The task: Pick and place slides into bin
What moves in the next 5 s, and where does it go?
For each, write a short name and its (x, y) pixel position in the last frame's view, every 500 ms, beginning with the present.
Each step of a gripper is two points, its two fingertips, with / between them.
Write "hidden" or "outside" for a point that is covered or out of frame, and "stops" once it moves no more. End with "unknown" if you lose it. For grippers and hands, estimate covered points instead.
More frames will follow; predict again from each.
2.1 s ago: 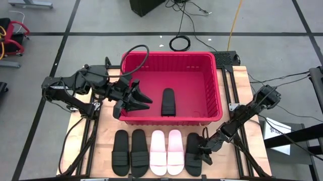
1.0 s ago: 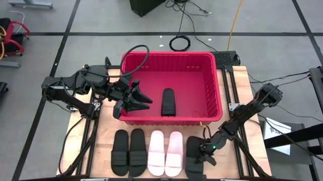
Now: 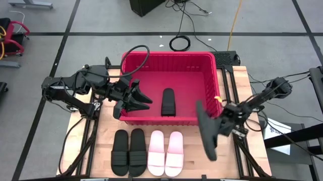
black slide: (207, 131) (221, 68) (245, 19) (213, 21) (181, 24) (177, 43) (173, 62) (169, 80) (168, 81) (169, 85) (169, 86)
left gripper: (152, 102)/(149, 108) (153, 100)/(150, 106) (150, 96)/(147, 102) (136, 85)/(133, 91) (121, 75)/(119, 81) (122, 73)/(120, 80) (123, 72)/(121, 78) stops
right gripper: (208, 128)/(209, 133) (218, 73)/(219, 79) (235, 28)/(231, 32) (209, 27)/(208, 31) (184, 25)/(185, 30) (179, 42)/(180, 47) (174, 60)/(176, 65) (170, 77)/(171, 82) (168, 79)/(168, 84) (169, 83)/(170, 88) (169, 84)/(170, 89)

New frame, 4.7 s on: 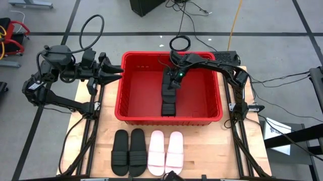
left gripper: (124, 70)/(122, 77) (124, 70)/(122, 77) (124, 71)/(122, 77) (124, 71)/(122, 78) (124, 71)/(122, 78) (124, 71)/(122, 78) (124, 71)/(122, 78) (123, 82)/(120, 89) (126, 93)/(122, 101) (137, 103)/(133, 110) (136, 104)/(133, 112)
right gripper: (169, 83)/(170, 88) (169, 84)/(170, 89) (166, 83)/(169, 89) (165, 79)/(169, 85) (167, 58)/(170, 65) (172, 41)/(173, 47) (172, 47)/(173, 55) (171, 68)/(172, 77) (171, 92)/(172, 102) (175, 124)/(178, 133) (178, 139)/(180, 147)

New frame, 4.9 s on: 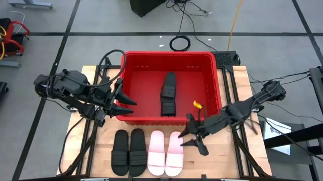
pink slide: (175, 154) (175, 154) (175, 154) (175, 154) (175, 154) (175, 154) (176, 156) (177, 157) (173, 159) (169, 161) (163, 112)
left gripper: (137, 104)/(134, 112) (134, 104)/(131, 112) (132, 105)/(128, 113) (126, 102)/(122, 110) (123, 100)/(118, 108) (123, 100)/(118, 108) (123, 100)/(118, 108) (123, 100)/(118, 108) (123, 100)/(119, 109) (124, 101)/(119, 109) (119, 97)/(114, 105)
right gripper: (178, 137)/(180, 145) (177, 145)/(179, 152) (166, 151)/(168, 157) (153, 148)/(165, 154) (154, 144)/(173, 151) (157, 143)/(175, 151) (159, 142)/(176, 151) (161, 141)/(177, 151) (165, 141)/(177, 154) (169, 140)/(176, 159) (167, 101)/(170, 115)

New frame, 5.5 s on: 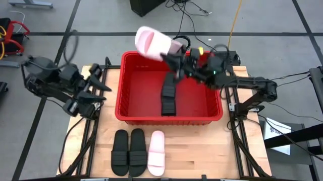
pink slide: (158, 45) (178, 15) (168, 38) (153, 64) (152, 87) (153, 91) (153, 96) (155, 99) (157, 101) stops
left gripper: (112, 90)/(106, 99) (104, 59)/(105, 66) (103, 46)/(104, 52) (106, 49)/(106, 56) (108, 52)/(108, 59) (109, 54)/(109, 61) (110, 55)/(110, 62) stops
right gripper: (166, 50)/(161, 56) (180, 21)/(175, 24) (173, 37)/(169, 43) (159, 59)/(157, 66) (156, 78)/(155, 86) (156, 84)/(156, 92) (156, 90)/(157, 98) (157, 94)/(159, 102) (157, 93)/(159, 101) (157, 92)/(159, 100) (160, 93)/(163, 101)

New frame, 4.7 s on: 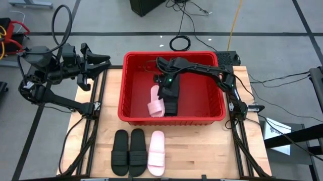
right gripper: (157, 92)/(159, 100) (161, 94)/(166, 102) (162, 96)/(167, 104) (163, 97)/(167, 105) (164, 97)/(169, 105) (166, 95)/(171, 103) (166, 95)/(171, 103) (164, 96)/(169, 104) (164, 95)/(169, 103) (165, 93)/(170, 101) (166, 92)/(171, 100)

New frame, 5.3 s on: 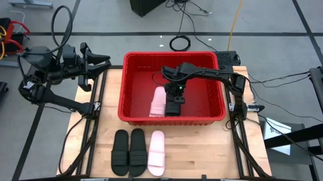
left gripper: (111, 57)/(111, 64) (111, 57)/(111, 64) (108, 65)/(107, 72) (124, 95)/(121, 102) (139, 115)/(135, 122) (147, 127)/(143, 132) (154, 137)/(149, 141) (160, 146)/(150, 149) (163, 150)/(149, 152) (163, 151)/(149, 153) (157, 151)/(149, 154)
right gripper: (166, 92)/(171, 100) (159, 88)/(160, 94) (147, 66)/(148, 73) (146, 61)/(147, 69) (160, 73)/(164, 83) (167, 85)/(172, 94) (173, 96)/(178, 104) (176, 103)/(180, 110) (173, 105)/(180, 113) (168, 106)/(179, 116) (168, 106)/(179, 116)

